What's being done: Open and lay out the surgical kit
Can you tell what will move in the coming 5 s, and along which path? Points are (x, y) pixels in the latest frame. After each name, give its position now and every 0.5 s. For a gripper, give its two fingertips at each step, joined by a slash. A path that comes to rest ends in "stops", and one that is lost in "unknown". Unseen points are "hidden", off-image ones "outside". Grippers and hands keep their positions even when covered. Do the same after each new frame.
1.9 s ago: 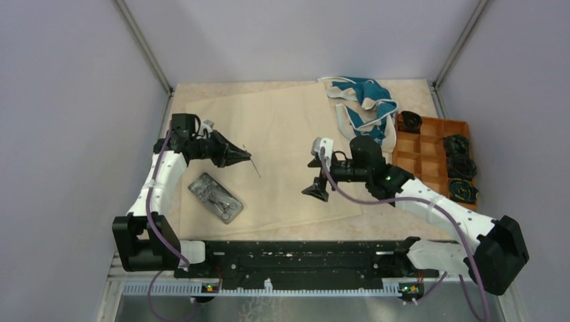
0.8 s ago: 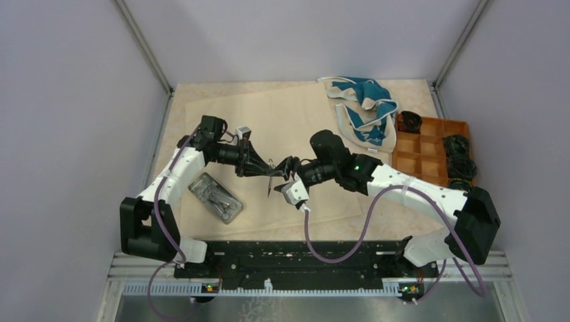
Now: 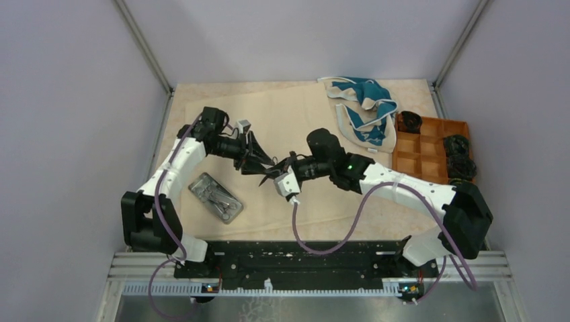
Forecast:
small steel scissors: (274, 170) hidden hidden hidden hidden hidden hidden hidden (306, 106) stops
robot's left gripper: (269, 171)/(274, 163) (231, 159)/(246, 146) (228, 165)/(246, 156) (229, 166)/(247, 158) (228, 166)/(247, 158) (225, 167)/(245, 157) (218, 192)/(233, 179) (214, 201)/(221, 192) (211, 206)/(215, 198) (215, 198)/(215, 197) (210, 193)/(210, 193)
robot's right gripper: (266, 173)/(266, 172) (287, 113)/(288, 112) (299, 107)/(299, 107) (305, 107)/(305, 106) (303, 104)/(304, 102) (294, 104)/(307, 89) (289, 134)/(310, 120) (316, 155)/(339, 144) stops

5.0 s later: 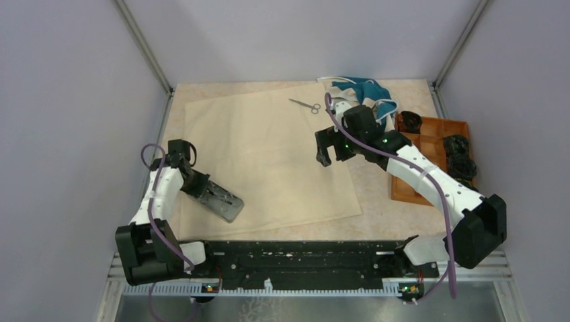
small steel forceps: (221, 196) (221, 195) (224, 196) (227, 197) (229, 197) (230, 197) (230, 197) (230, 198) (231, 198) (265, 160) (286, 144)
robot's left gripper: (211, 193)/(211, 193) (215, 192)/(215, 191) (218, 196)/(218, 196) (216, 198)/(217, 198) (219, 198)/(219, 197) (223, 197)/(223, 197) (223, 197)/(224, 197) (223, 197)/(223, 196) (210, 206)/(220, 184) (199, 179)/(215, 159) (239, 165)/(248, 149)
robot's right gripper: (318, 157)/(341, 147) (288, 169)/(305, 162) (243, 194)/(251, 190) (237, 198)/(241, 196) (237, 199)/(243, 196) (238, 199)/(244, 194) (237, 198)/(241, 194) (239, 199)/(241, 198) (239, 197)/(239, 197) (272, 160)/(272, 160) (297, 143)/(297, 143)

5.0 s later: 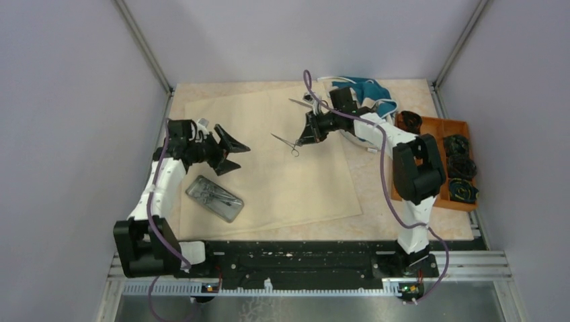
small steel forceps: (287, 144) (271, 152) (265, 165) (262, 166) (266, 165) (276, 171) (280, 174) (278, 171) (280, 159) (298, 127) (304, 114)
robot's left gripper: (239, 164)/(248, 149) (253, 154)/(259, 137) (245, 162)/(253, 145) (247, 158)/(251, 149) (252, 151)/(252, 151) (270, 150)/(270, 150) (272, 152)/(272, 152) (272, 148)/(272, 148) (263, 137)/(272, 138) (241, 144)/(260, 141) (241, 155)/(261, 152)
robot's right gripper: (297, 144)/(297, 144) (281, 154)/(281, 153) (277, 162)/(277, 162) (271, 166)/(272, 166) (271, 168)/(275, 163) (277, 165)/(280, 156) (275, 164)/(276, 159) (272, 165)/(272, 163) (274, 157)/(274, 156) (299, 118)/(299, 117) (305, 112)/(305, 112)

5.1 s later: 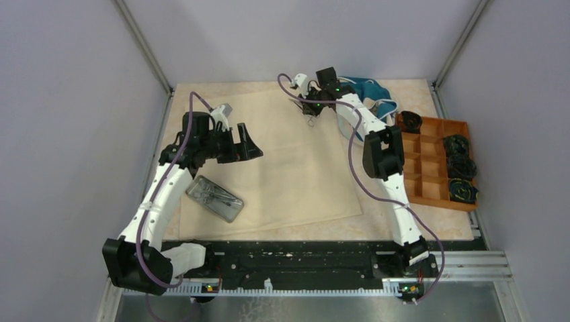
long steel forceps: (216, 197) (216, 197) (216, 197) (216, 197) (216, 197) (216, 197) (216, 197) (217, 197) (219, 197) (220, 193) (228, 185)
robot's left gripper: (242, 156)/(262, 153) (242, 155)/(262, 152) (242, 156)/(261, 153) (242, 156)/(261, 154) (240, 155)/(260, 153) (218, 183)/(237, 172) (208, 200)/(214, 190) (215, 201)/(218, 193) (218, 197)/(219, 195) (214, 197)/(215, 194) (231, 169)/(232, 167)
robot's right gripper: (303, 113)/(304, 112) (298, 112)/(298, 112) (296, 114)/(297, 113) (296, 114)/(297, 114) (294, 117)/(300, 109) (288, 126)/(307, 113) (323, 153)/(347, 144) (333, 142)/(358, 134) (331, 143)/(355, 136) (328, 145)/(351, 137) (316, 163)/(333, 145)

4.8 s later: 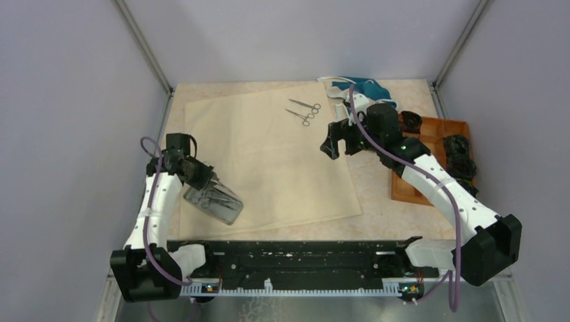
long steel forceps: (221, 187) (242, 182) (263, 177) (278, 168) (291, 149) (304, 131) (307, 123) (296, 146) (289, 160) (285, 169) (284, 159)
robot's left gripper: (216, 181)/(217, 179) (262, 167)/(262, 165) (273, 174)/(273, 172) (275, 174)/(276, 172) (276, 174)/(278, 168) (251, 160)/(261, 145) (248, 167)/(259, 154) (261, 143)/(269, 136) (269, 147)/(277, 141) (276, 147)/(276, 147) (270, 139)/(270, 139)
robot's right gripper: (321, 147)/(343, 137) (303, 182)/(309, 152) (283, 189)/(279, 170) (272, 184)/(270, 175) (270, 174)/(270, 173) (296, 128)/(296, 128) (298, 117)/(298, 117) (289, 145)/(289, 145) (280, 155)/(280, 155) (276, 159)/(276, 159) (287, 143)/(295, 141)

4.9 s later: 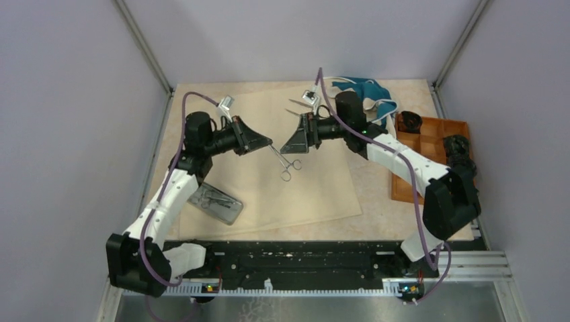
long steel forceps: (284, 162) (284, 142) (282, 133) (281, 131) (291, 123) (297, 120) (295, 119) (293, 122) (292, 125) stops
robot's left gripper: (271, 140)/(271, 140) (263, 127)/(263, 127) (259, 119)/(259, 119) (259, 118)/(259, 118) (239, 135)/(253, 120) (229, 144)/(250, 136) (229, 142)/(250, 135) (228, 142)/(248, 134) (227, 141)/(247, 133) (226, 141)/(246, 133) (224, 145)/(243, 136)
robot's right gripper: (281, 150)/(289, 145) (300, 127)/(302, 132) (300, 122)/(299, 125) (297, 124)/(297, 124) (305, 117)/(305, 117) (309, 115)/(309, 115) (307, 116)/(307, 116) (306, 126)/(306, 126) (304, 128)/(305, 130) (304, 123)/(310, 129) (303, 122)/(308, 127)

